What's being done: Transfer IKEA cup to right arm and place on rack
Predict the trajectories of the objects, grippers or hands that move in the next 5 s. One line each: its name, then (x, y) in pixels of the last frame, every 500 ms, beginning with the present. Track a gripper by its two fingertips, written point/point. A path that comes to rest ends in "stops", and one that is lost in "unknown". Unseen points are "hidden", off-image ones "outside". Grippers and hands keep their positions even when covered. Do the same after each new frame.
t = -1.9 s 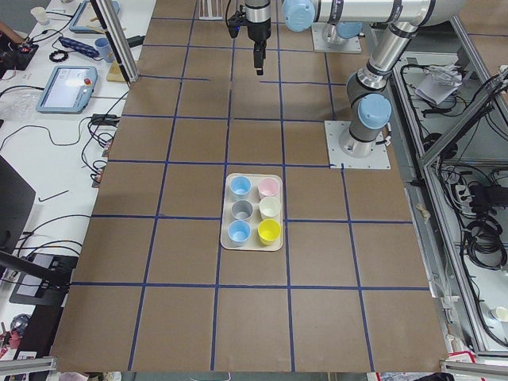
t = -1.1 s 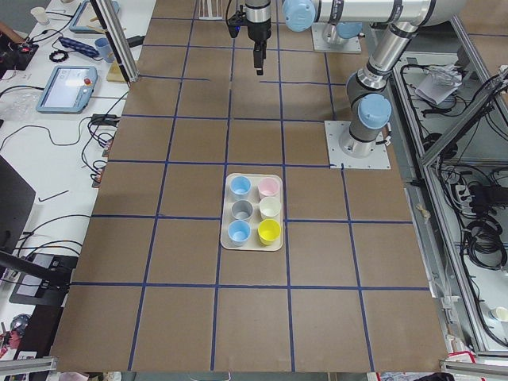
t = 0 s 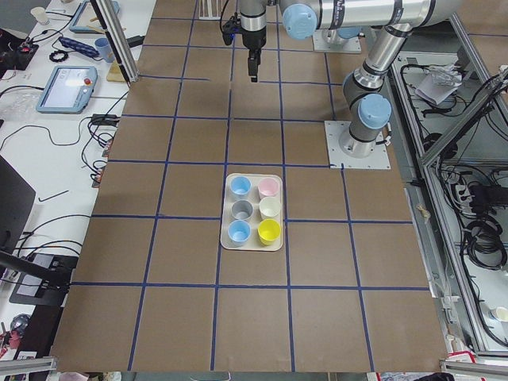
light blue cup: (240, 188) (240, 188) (240, 188) (240, 188) (240, 188) (240, 188) (241, 188) (241, 188) (241, 187) (240, 182) (236, 147)
robot's left gripper: (255, 81)/(257, 65) (249, 100)/(256, 83) (239, 133)/(251, 115) (233, 165)/(247, 147) (226, 187)/(243, 170) (224, 197)/(241, 181) (224, 202)/(241, 185) (226, 203)/(241, 188) (233, 200)/(238, 195) (234, 193)/(235, 193) (232, 167)/(233, 167)

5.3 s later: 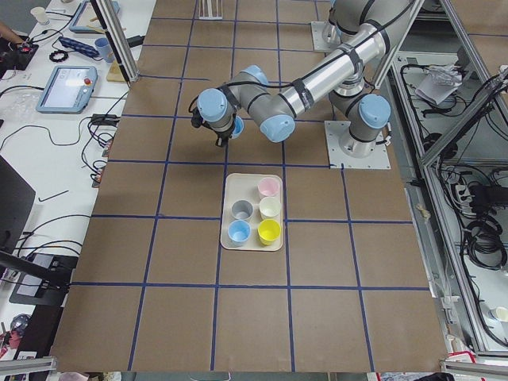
robot's left gripper: (230, 140)/(230, 139) (228, 93)/(228, 93) (230, 49)/(230, 49) (244, 18)/(244, 17) (252, 6)/(252, 5) (254, 0)/outside stops

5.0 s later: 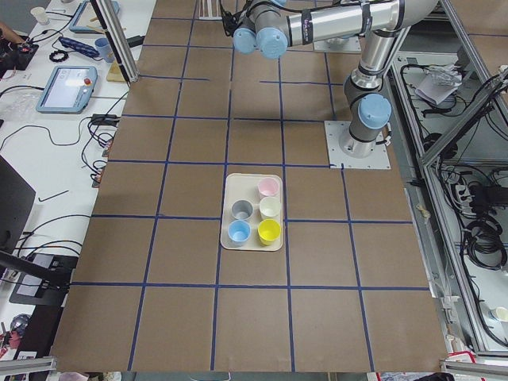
robot's left gripper: outside outside outside outside outside (258, 9)/outside (254, 18)/outside (256, 48)/(248, 24) (256, 77)/(251, 56) (257, 75)/(255, 57) (257, 69)/(257, 52)

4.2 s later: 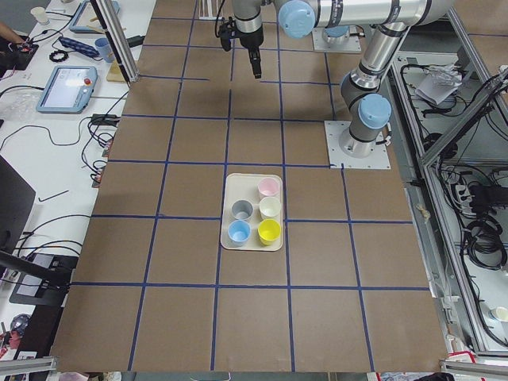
robot's left gripper: (258, 78)/(254, 59) (256, 73)/(255, 56) stops

